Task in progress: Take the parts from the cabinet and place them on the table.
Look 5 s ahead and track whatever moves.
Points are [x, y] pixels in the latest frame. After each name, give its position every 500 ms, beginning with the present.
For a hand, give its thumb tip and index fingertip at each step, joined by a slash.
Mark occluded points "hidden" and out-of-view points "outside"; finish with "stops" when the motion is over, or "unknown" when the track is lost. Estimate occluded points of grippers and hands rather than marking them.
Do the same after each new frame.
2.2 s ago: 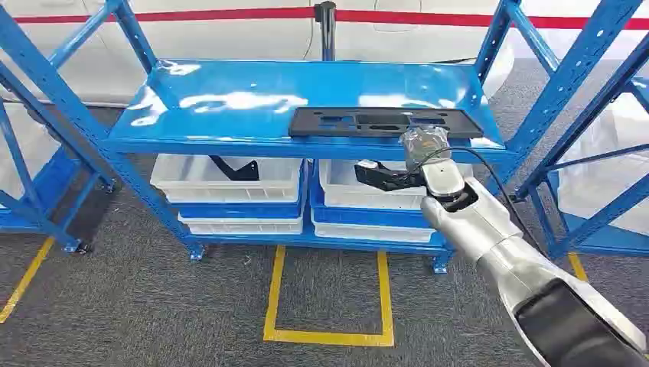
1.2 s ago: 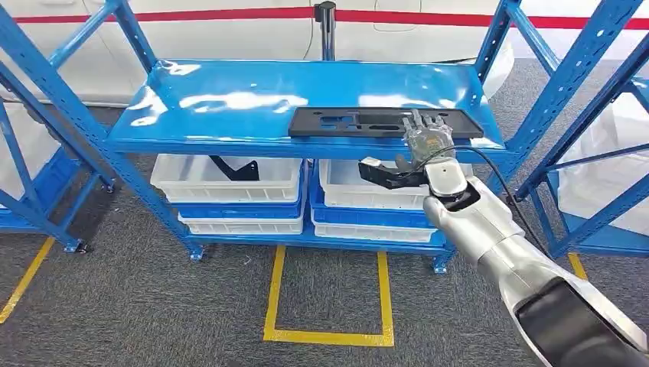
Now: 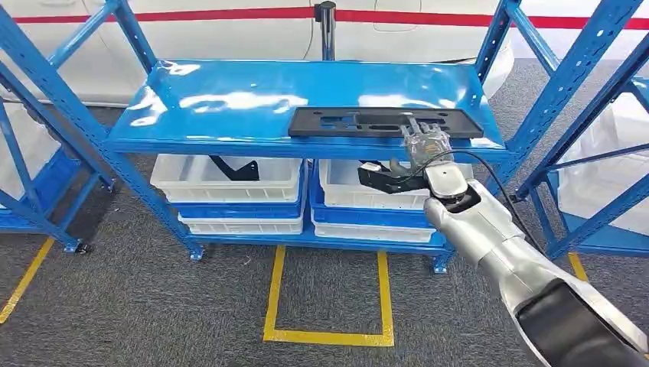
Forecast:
black license plate holder: [385, 122] [385, 122] [385, 122] [385, 122] [387, 122] [383, 122] [354, 123] [328, 132] [304, 142] [295, 154] [296, 159]
right robot hand: [392, 159]/[403, 126] [397, 161]/[401, 131] [402, 160]/[401, 135] [397, 154]/[391, 124] [395, 152]/[389, 120] [397, 153]/[392, 121] [401, 158]/[398, 129] [402, 161]/[398, 132] [402, 162]/[396, 134] [385, 167]/[377, 138] [357, 173]/[344, 139]

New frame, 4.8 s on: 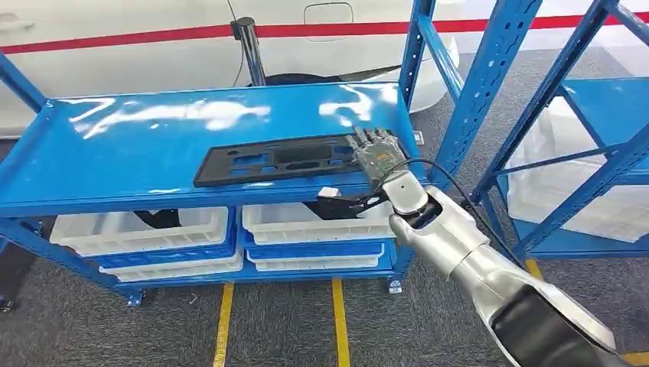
black license plate holder: [298, 158] [293, 162] [303, 163] [302, 167] [315, 171] [322, 174] [334, 173] [315, 159] [296, 145] [277, 131] [270, 137]
right robot hand: [361, 171]/[348, 137] [350, 176]/[338, 143] [353, 179]/[340, 147] [363, 182]/[352, 154] [371, 183]/[365, 165] [374, 186]/[368, 165] [385, 189]/[379, 168] [372, 171]/[365, 150] [358, 154]/[352, 132] [345, 137]/[338, 115] [339, 141]/[332, 118]

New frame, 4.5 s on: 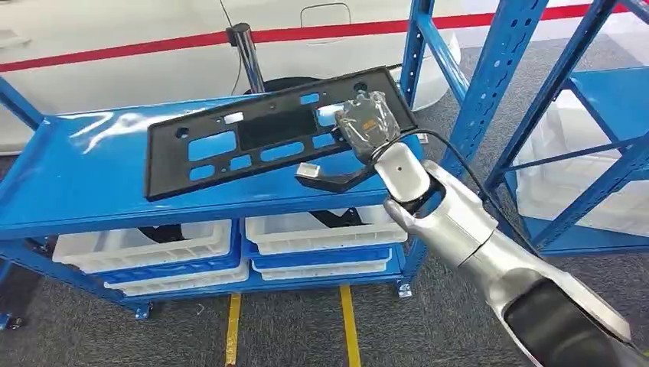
black license plate holder: [277, 131] [270, 137] [264, 144] [271, 143] [288, 140] [325, 136] [335, 145] [343, 144] [351, 144] [369, 139] [390, 133]
right robot hand: [345, 137]/[338, 115] [339, 141]/[332, 118] [333, 144]/[326, 122] [339, 144]/[332, 123] [354, 142]/[347, 122] [389, 142]/[383, 124] [397, 153]/[391, 135] [406, 156]/[399, 138] [414, 159]/[407, 140] [431, 157]/[424, 139] [449, 155]/[444, 136]

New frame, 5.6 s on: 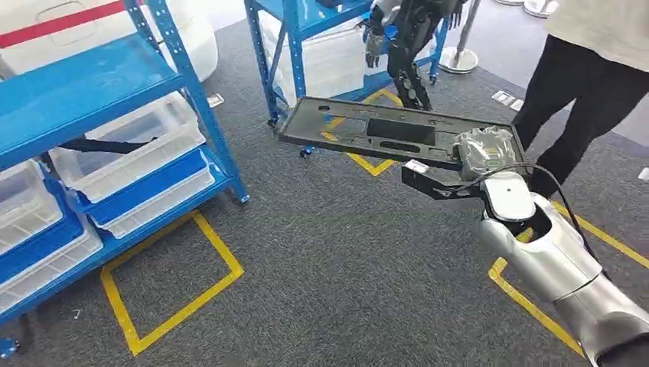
black license plate holder: [402, 135] [410, 139] [418, 138] [433, 129] [448, 120] [462, 111] [466, 114] [468, 123] [469, 125] [469, 120] [469, 116]
right robot hand: [460, 158]/[455, 139] [469, 160]/[463, 140] [477, 161]/[473, 142] [492, 154]/[488, 134] [507, 148]/[503, 126] [522, 141]/[518, 119] [524, 144]/[520, 122] [526, 153]/[523, 131] [528, 155]/[525, 133] [530, 151]/[527, 129] [530, 148]/[527, 127]

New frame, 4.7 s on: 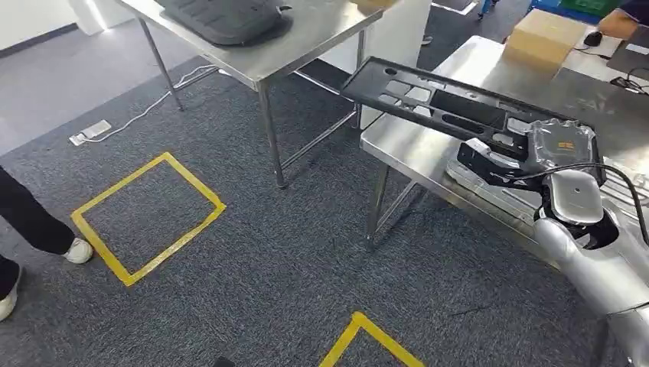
black license plate holder: [469, 118] [469, 115] [469, 114] [462, 114] [455, 114] [403, 106] [373, 106] [376, 106] [380, 106] [384, 102] [379, 104]
right robot hand: [530, 149]/[527, 128] [530, 148]/[527, 127] [529, 147]/[526, 126] [524, 147]/[521, 126] [519, 147]/[515, 126] [482, 141]/[477, 121] [453, 139]/[448, 119] [455, 140]/[451, 120] stops

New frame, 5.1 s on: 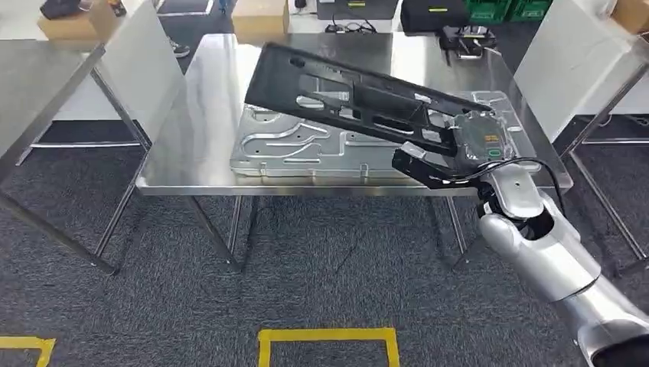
black license plate holder: [377, 104] [372, 106] [367, 107] [362, 108] [360, 113] [333, 124] [320, 148] [306, 173] [306, 183] [314, 185] [321, 187]
right robot hand: [456, 142]/[452, 122] [450, 141]/[445, 121] [443, 141]/[438, 121] [436, 140]/[431, 121] [432, 143]/[427, 124] [410, 148]/[404, 129] [386, 159]/[378, 135] [362, 171]/[352, 141] [356, 174]/[347, 141] [363, 173]/[357, 137] [370, 171]/[366, 133]

